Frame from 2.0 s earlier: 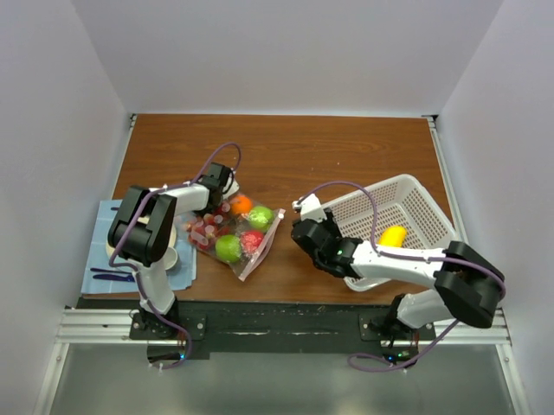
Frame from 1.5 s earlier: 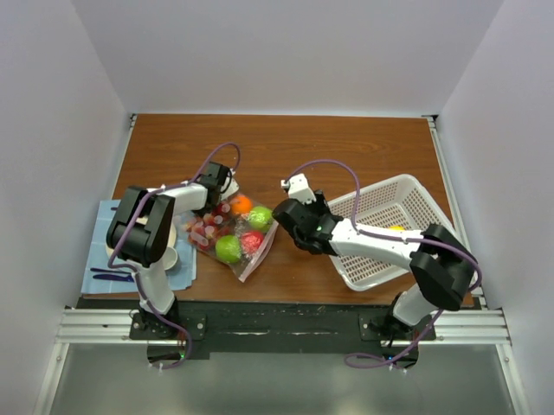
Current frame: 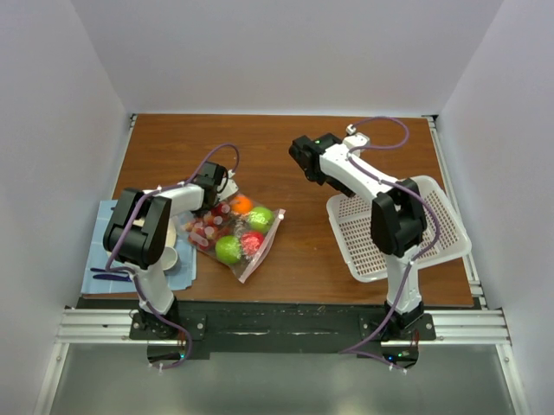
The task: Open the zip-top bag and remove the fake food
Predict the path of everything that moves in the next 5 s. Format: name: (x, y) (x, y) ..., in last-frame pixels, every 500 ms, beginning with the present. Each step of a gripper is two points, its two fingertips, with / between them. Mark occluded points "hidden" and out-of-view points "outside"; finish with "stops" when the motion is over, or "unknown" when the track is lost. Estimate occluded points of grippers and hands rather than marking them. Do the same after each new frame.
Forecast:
clear zip-top bag: (232, 232) (232, 232) (232, 232) (232, 232) (232, 232) (231, 230) (229, 226) (228, 225) stops
white perforated basket: (398, 227) (398, 227) (399, 211) (374, 197) (363, 195) stops
yellow fake fruit: hidden hidden (413, 229) (396, 209) (343, 201) (336, 201) stops
red fake apple: (252, 242) (252, 242) (252, 242) (252, 242) (252, 242) (251, 240) (253, 235) (252, 232) (248, 229) (249, 229) (289, 201)
green fake apple: (229, 250) (229, 250) (229, 250) (229, 250) (229, 250) (229, 248) (231, 244) (232, 243) (228, 241) (227, 240) (239, 236)
green fake apple: (261, 219) (261, 219) (261, 219) (259, 220) (259, 220) (258, 215) (256, 210) stops
robot's right gripper: (344, 176)/(361, 188) (355, 187)/(369, 199) (361, 192)/(363, 193) (327, 210)/(330, 210) (319, 214)/(322, 213) (300, 207)/(330, 198) (273, 246)/(291, 232) (257, 255)/(274, 237) (244, 248)/(261, 228) (247, 245)/(259, 231) (276, 221)/(295, 209)

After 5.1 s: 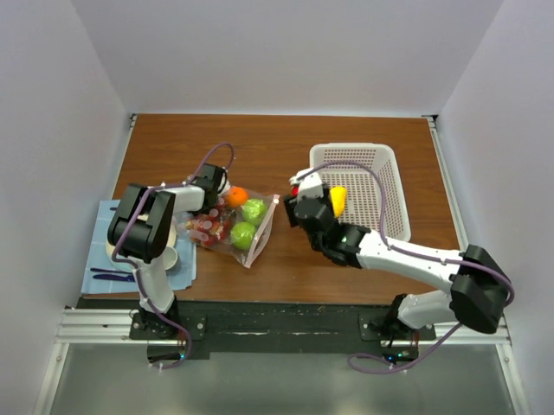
red fake apple: (302, 191) (351, 182) (368, 181) stops
green fake apple: (243, 235) (243, 235) (244, 234) (244, 234) (240, 234) (233, 231) (229, 230) (243, 227) (296, 187) (337, 171) (345, 183)
green fake apple: (254, 210) (254, 210) (254, 210) (254, 209) (254, 210) (253, 211) (253, 211) (249, 214) (247, 217) stops
robot's right gripper: (295, 203)/(316, 197) (323, 192)/(354, 191) (294, 218)/(294, 218) (265, 238)/(265, 238) (244, 252)/(258, 237) (231, 247)/(248, 229) (226, 245)/(242, 227) (240, 245)/(257, 227) (280, 201)/(304, 191) (316, 184)/(346, 183) (288, 200)/(309, 191)

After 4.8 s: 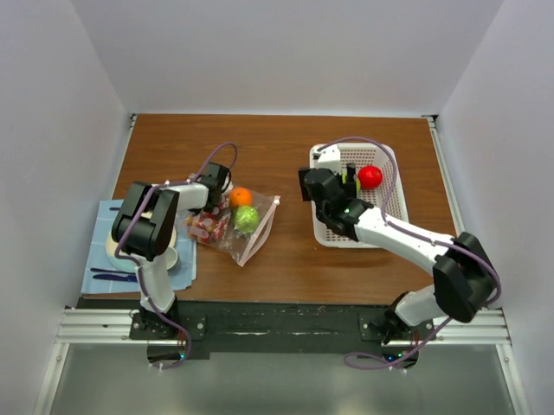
green fake apple: (349, 182) (338, 184) (342, 185) (342, 185) (343, 186) (343, 186) hidden (340, 178) stops
green fake apple: (247, 219) (247, 219) (245, 219) (240, 218) (237, 216) (291, 190) (354, 179) hidden (350, 225) stops
robot's right gripper: (312, 183)/(343, 180) (275, 225)/(275, 225) (250, 244)/(263, 231) (232, 233)/(252, 215) (234, 232)/(250, 215) (271, 210)/(294, 198) (331, 186)/(360, 189) (300, 194)/(329, 187) (285, 225)/(285, 225) (257, 233)/(257, 233) (235, 234)/(246, 225)

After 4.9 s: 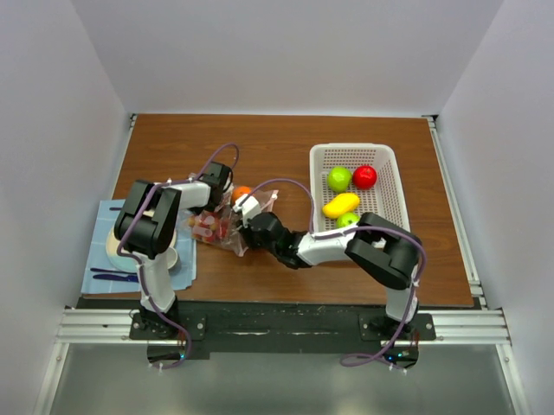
bunch of red fake berries: (209, 224) (210, 224) (212, 223) (221, 221) (254, 215) (299, 168) (333, 185) (345, 195) stops
fake orange: (242, 196) (242, 196) (243, 195) (247, 195) (247, 195) (252, 199) (261, 201) (262, 201) (260, 200) (259, 193) (258, 192)
robot's right gripper: (240, 232)/(246, 227) (219, 235)/(236, 218) (219, 208)/(232, 198) (230, 211)/(231, 210) (261, 211)/(263, 210) (302, 157)/(304, 157) (330, 164)/(361, 166) (282, 185)/(308, 173) (273, 216)/(285, 207) (279, 219)/(284, 216) (257, 220)/(271, 209)

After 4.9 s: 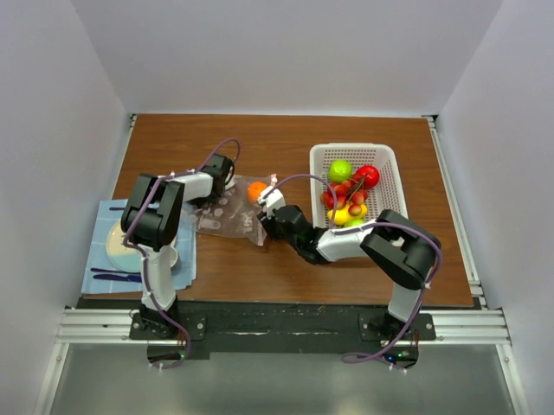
clear zip-top bag: (234, 208) (226, 207) (220, 207) (222, 211) (232, 212) (242, 212) (248, 212) stops
fake orange: (258, 192) hidden hidden (253, 207) (271, 201) (304, 204) (337, 215) (333, 230) stops
green and orange fake mango: hidden hidden hidden hidden (220, 182) (224, 181) (231, 179) stops
robot's left gripper: (183, 199)/(183, 199) (184, 199)/(184, 199) (184, 202)/(184, 202) (184, 207)/(184, 207) (185, 200)/(185, 200) (200, 156)/(218, 171) (200, 156)/(223, 174) (211, 148)/(226, 160) (213, 161)/(226, 171) (220, 166)/(223, 169) (222, 166)/(222, 166)
robot's right gripper: (264, 221)/(273, 214) (244, 217)/(263, 202) (234, 205)/(257, 189) (242, 209)/(256, 200) (261, 216)/(279, 205) (319, 187)/(341, 185) (329, 192)/(361, 192) (323, 192)/(355, 190) stops

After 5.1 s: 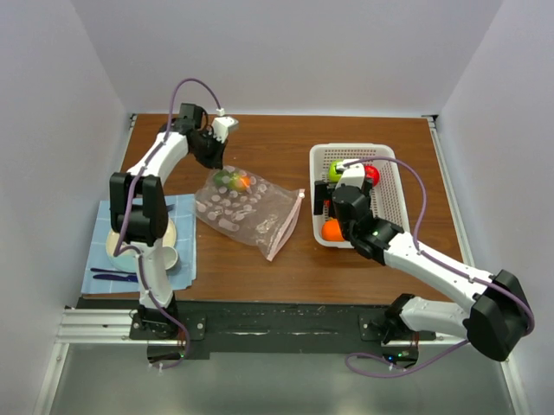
clear zip-top bag: (248, 210) (248, 198) (245, 204) (240, 208) (240, 206) (240, 206) (237, 206) stops
white perforated basket: (359, 195) (359, 195) (359, 195) (350, 197) stops
green and orange fake mango: (233, 182) (251, 181) (270, 218) (265, 223) (262, 219) (262, 219) (259, 217) (255, 214) (254, 213) (254, 215) hidden
robot's left gripper: (222, 167)/(222, 167) (233, 148)/(233, 148) (225, 153)/(225, 153) (209, 176)/(209, 176) (200, 147)/(217, 165) (222, 167)/(240, 187) (226, 198)/(242, 217) (224, 194)/(239, 215) stops
robot's right gripper: (319, 195)/(350, 192) (309, 202)/(339, 197) (303, 209)/(332, 202) (279, 229)/(305, 215) (284, 227)/(310, 214) (289, 217)/(315, 206) (263, 235)/(281, 222) (260, 233)/(278, 219) (256, 227)/(274, 215) (263, 219)/(266, 217) (249, 225)/(271, 209)

